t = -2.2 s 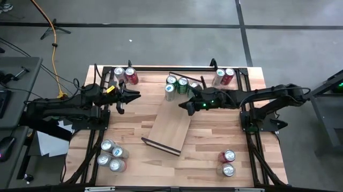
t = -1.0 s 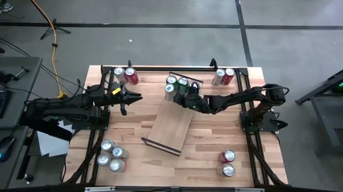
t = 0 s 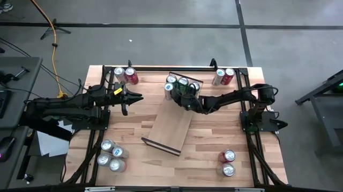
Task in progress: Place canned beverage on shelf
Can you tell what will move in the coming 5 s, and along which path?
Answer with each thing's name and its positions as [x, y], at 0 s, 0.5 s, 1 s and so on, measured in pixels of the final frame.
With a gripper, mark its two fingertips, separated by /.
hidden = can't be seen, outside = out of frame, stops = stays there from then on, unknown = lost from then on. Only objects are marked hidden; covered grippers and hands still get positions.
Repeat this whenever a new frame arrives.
robot's left gripper: [142, 96]/[142, 96] [142, 96]/[142, 96] [142, 95]/[142, 95] [139, 89]/[139, 89] [143, 87]/[143, 87] [143, 86]/[143, 87] [142, 84]/[143, 85] stops
robot's right gripper: [172, 95]/[172, 95] [170, 98]/[170, 98] [184, 89]/[184, 89] [189, 94]/[189, 94] [188, 95]/[188, 95] [188, 94]/[188, 94] [202, 71]/[208, 67] [216, 65]/[226, 65] [215, 73]/[225, 73] stops

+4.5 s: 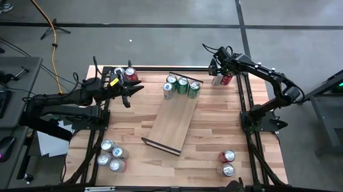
slim silver can: [218, 77] [217, 83] [216, 88] [213, 97] [199, 110] [187, 103] [181, 98] [178, 96] stops
robot's right gripper: [215, 73]/[225, 73] [217, 73]/[223, 73] [215, 79]/[221, 78] [212, 94]/[217, 90] [202, 111]/[205, 105] [186, 101]/[190, 95] [179, 99]/[183, 93] [178, 97]/[182, 91] [176, 96]/[181, 91] [175, 96]/[181, 90] [176, 92]/[181, 84]

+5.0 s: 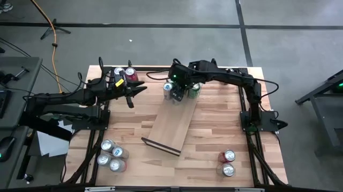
robot's right gripper: [176, 92]/[181, 84] [191, 98]/[193, 94] [189, 107]/[190, 107] [182, 113]/[182, 113] [179, 115]/[179, 115] [178, 109]/[178, 109] [177, 102]/[177, 102] [178, 99]/[178, 99] [177, 102]/[177, 102] [186, 92]/[186, 92] [187, 92]/[187, 92]

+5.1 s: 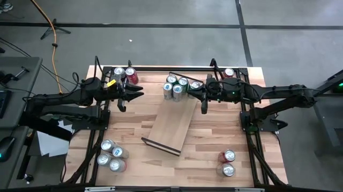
robot's left gripper: [143, 89]/[143, 91] [144, 90]/[144, 92] [144, 90]/[144, 92] [144, 93]/[144, 98] [135, 117]/[132, 123] [119, 137]/[122, 144] [115, 143]/[119, 150] [118, 139]/[122, 146] [119, 132]/[123, 140] [122, 137]/[122, 146] [122, 139]/[121, 148]

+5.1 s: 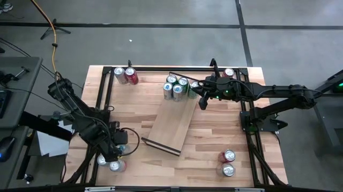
slim silver can: [122, 149] [122, 149] [122, 149] [121, 145] [125, 124] [142, 104] [157, 109] [163, 110] stops
robot's left gripper: [122, 139]/[121, 148] [124, 142]/[123, 151] [123, 142]/[123, 151] [122, 140]/[122, 146] [118, 114]/[120, 119] [136, 93]/[139, 98] [152, 102]/[153, 107] [163, 104]/[163, 110] [164, 103]/[163, 110] [164, 99]/[164, 108] [159, 94]/[162, 103]
robot's right gripper: [192, 89]/[192, 89] [192, 89]/[192, 89] [192, 89]/[192, 89] [192, 89]/[192, 89] [192, 89]/[192, 89] [192, 89]/[192, 89] [191, 93]/[191, 93] [192, 90]/[192, 90] [192, 89]/[192, 89] [192, 89]/[192, 89] [189, 96]/[189, 95]

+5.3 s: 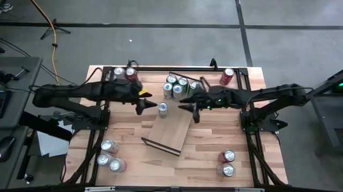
slim silver can: [163, 110] [163, 110] [163, 110] [163, 110] [165, 110] [166, 110] [167, 109] [167, 109] [167, 109] [169, 109] [172, 109]
robot's left gripper: [152, 96]/[155, 102] [146, 82]/[149, 88] stops
robot's right gripper: [179, 106]/[179, 102] [166, 114]/[167, 103] [162, 111]/[163, 100] [164, 113]/[162, 102] [164, 113]/[162, 102] [167, 119]/[164, 108] [163, 115]/[163, 103] [160, 118]/[162, 107] [162, 116]/[164, 105] [161, 118]/[163, 107] [170, 125]/[169, 113]

